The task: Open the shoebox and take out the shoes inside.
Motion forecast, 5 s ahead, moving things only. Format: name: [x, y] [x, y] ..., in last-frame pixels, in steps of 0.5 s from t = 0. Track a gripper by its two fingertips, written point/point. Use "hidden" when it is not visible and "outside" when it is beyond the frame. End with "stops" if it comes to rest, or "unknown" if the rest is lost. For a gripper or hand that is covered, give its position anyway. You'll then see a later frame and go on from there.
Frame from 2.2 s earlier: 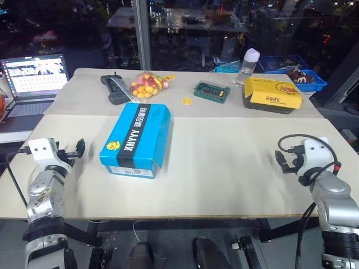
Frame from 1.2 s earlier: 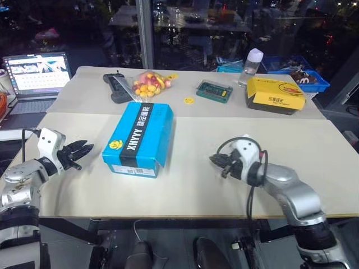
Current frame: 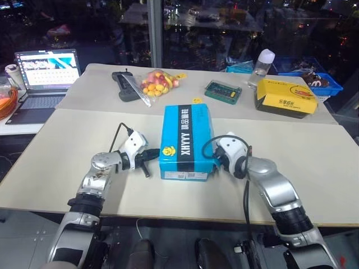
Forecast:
blue shoebox: [187, 142] [185, 142] [181, 139] [165, 136] [147, 138] [154, 143] [154, 143] [153, 143] [151, 144] [146, 144] [142, 143]
cream perforated shoe: hidden hidden hidden hidden [164, 138] [164, 138] [164, 138] [163, 138] [161, 138] [157, 138] [153, 136]
cream perforated shoe: hidden hidden hidden hidden [183, 142] [183, 142] [183, 142] [183, 142] [181, 142] [176, 142] [173, 141]
left gripper: [159, 150]/[161, 152] [141, 163]/[143, 165] [139, 170]/[141, 172] [141, 176]/[143, 178] [140, 178]/[142, 181] [126, 170]/[128, 172] [119, 159]/[121, 161] [124, 160]/[126, 163] [124, 163]/[126, 165] [122, 164]/[125, 166] [122, 165]/[124, 167]
right gripper: [212, 157]/[214, 153] [215, 156]/[217, 153] [206, 138]/[208, 135] [158, 109]/[160, 105] [118, 88]/[120, 83] [159, 109]/[161, 104] [168, 128]/[172, 120] [169, 137]/[176, 125] [167, 137]/[174, 128] [162, 134]/[168, 126] [160, 127]/[164, 123]

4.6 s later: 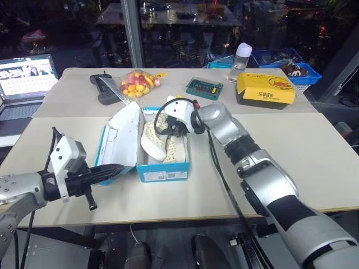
blue shoebox: [145, 145] [141, 143] [142, 138] [142, 135] [139, 139] [141, 139] [141, 138] [141, 138] [144, 138] stops
cream perforated shoe: [155, 138] [153, 136] [153, 126] [152, 119] [151, 118] [203, 94] [235, 134] stops
cream perforated shoe: [175, 142] [172, 141] [171, 138] [169, 136] [162, 139] [164, 139] [164, 140] stops
left gripper: [122, 165]/[125, 167] [122, 165]/[124, 168] [123, 164]/[125, 167] [125, 164]/[127, 166] [126, 164]/[128, 166] [128, 164]/[131, 166] [131, 164]/[133, 166] [133, 164]/[135, 166] [136, 164]/[138, 166] [139, 164]/[141, 167] [140, 165]/[142, 168]
right gripper: [160, 133]/[167, 126] [160, 126]/[163, 123] [159, 114]/[163, 111] [157, 106]/[161, 103] [157, 105]/[161, 101] [211, 84]/[215, 81] [241, 133]/[244, 129] [243, 135]/[251, 127] [189, 133]/[189, 119] [169, 135]/[164, 123] [170, 135]/[163, 124]

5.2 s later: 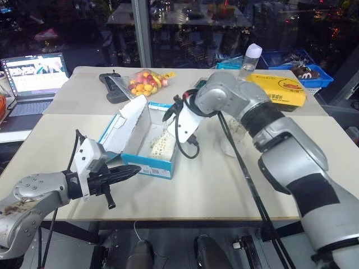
blue shoebox: [145, 138] [143, 139] [141, 140] [139, 140] [138, 141] [132, 144] [132, 143] [130, 141] stops
cream perforated shoe: [236, 135] [234, 135] [232, 135] [231, 134] [227, 135] [222, 136] [218, 135] [225, 134] [227, 133] [229, 133] [230, 133]
cream perforated shoe: [167, 140] [164, 141] [162, 141] [160, 141] [158, 142] [154, 146] [142, 146] [141, 144] [142, 144] [142, 144] [141, 133]
right gripper: [170, 133]/[163, 121] [173, 134]/[164, 123] [172, 134]/[161, 123] [171, 133]/[160, 120] [166, 140]/[155, 127] [163, 144]/[155, 133] [157, 150]/[146, 127] [160, 129]/[144, 117] [153, 139]/[139, 127] [146, 148]/[133, 136] [143, 140]/[135, 132]

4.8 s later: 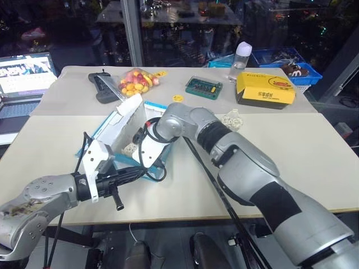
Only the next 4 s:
cream perforated shoe: [142, 143] [139, 118] [135, 92] [218, 73] [269, 106] [269, 135] [260, 146] [258, 147] [257, 147]
left gripper: [145, 167]/[148, 169] [146, 165]/[149, 168] [148, 164]/[150, 166] [151, 162]/[153, 165] [153, 161]/[155, 164] [154, 161]/[156, 164] [150, 158]/[152, 161] [137, 154]/[139, 156] [124, 149]/[127, 151]
right gripper: [142, 150]/[134, 142] [144, 125]/[137, 117] [145, 100]/[140, 93] [217, 90]/[217, 84] [265, 120]/[266, 111] [261, 146]/[261, 136] [248, 156]/[248, 145] [241, 150]/[249, 138] [234, 145]/[250, 131]

